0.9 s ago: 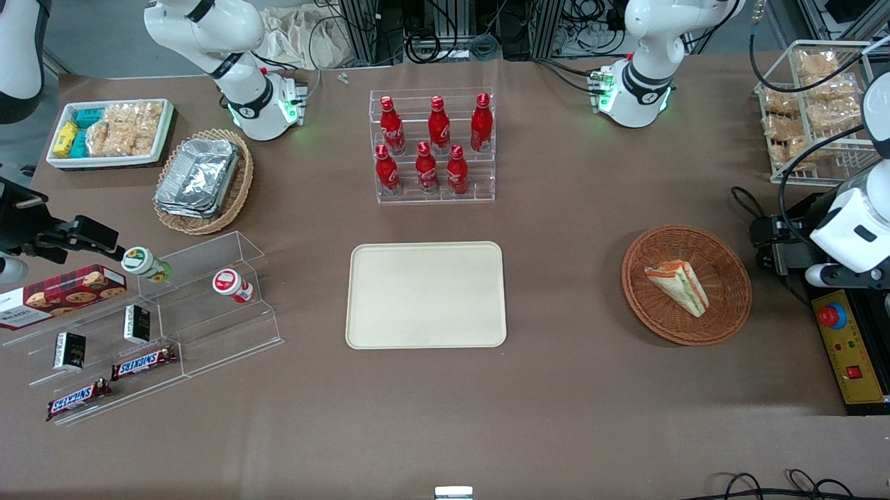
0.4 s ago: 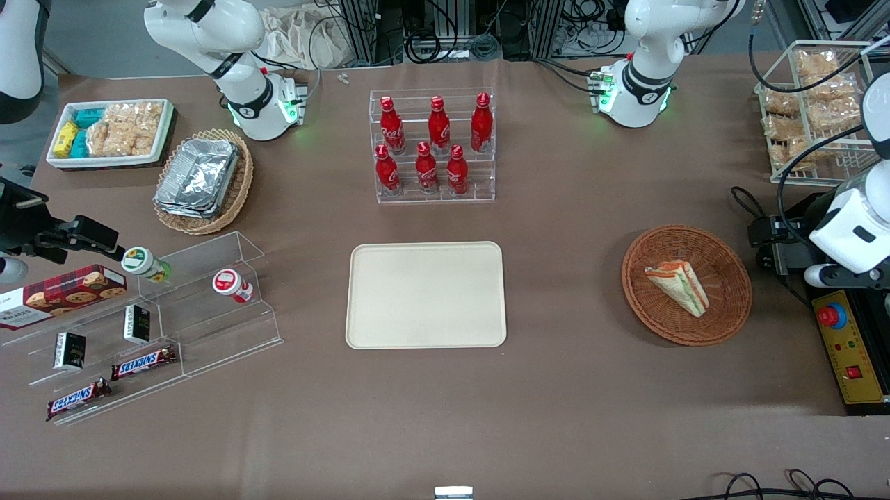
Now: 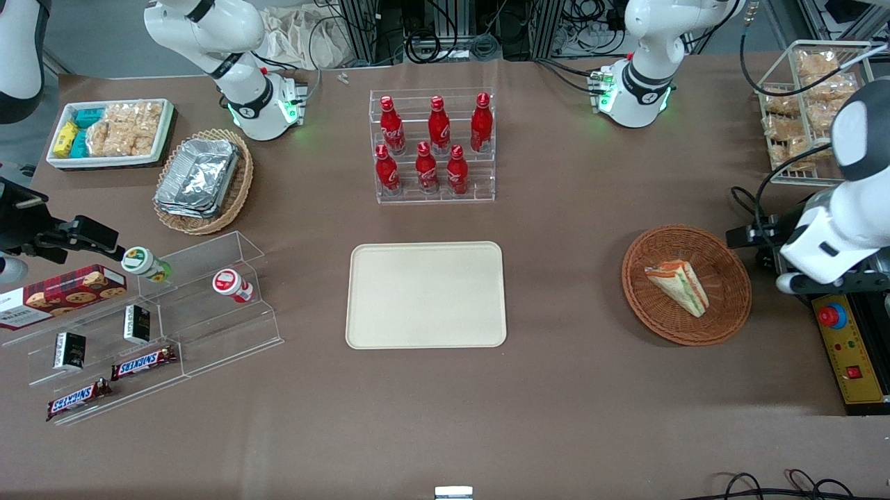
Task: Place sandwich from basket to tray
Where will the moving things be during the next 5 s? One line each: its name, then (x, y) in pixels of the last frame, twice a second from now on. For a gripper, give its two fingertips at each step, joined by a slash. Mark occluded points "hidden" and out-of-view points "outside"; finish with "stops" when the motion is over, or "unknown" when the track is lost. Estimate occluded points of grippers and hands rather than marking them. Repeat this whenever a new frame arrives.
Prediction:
wrapped triangular sandwich: (679, 285) (679, 285) (679, 285) (679, 284) (679, 281) (688, 267) (672, 252) (578, 252) (508, 278) (492, 294) (484, 303)
gripper: (730, 246)/(782, 243) (694, 273)/(733, 258) (680, 283)/(712, 263) (678, 296)/(706, 275) (675, 292)/(695, 275) (687, 273)/(693, 268) (686, 249)/(693, 247) (572, 244)/(579, 244) (501, 270)/(507, 270) (486, 295)/(492, 295) (489, 291)/(516, 288)

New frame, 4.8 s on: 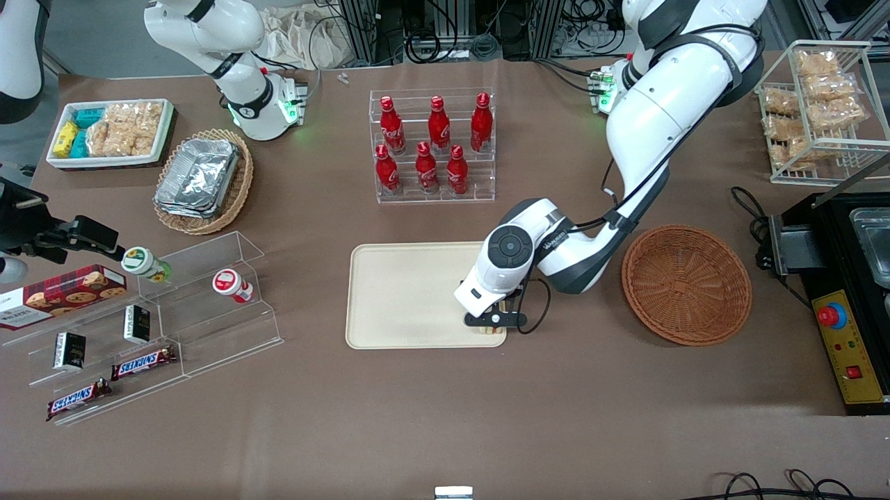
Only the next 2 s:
gripper: (481, 299)/(495, 299) (510, 272)/(550, 261) (560, 266)/(602, 253) (643, 282)/(690, 268) (680, 273)/(730, 264)

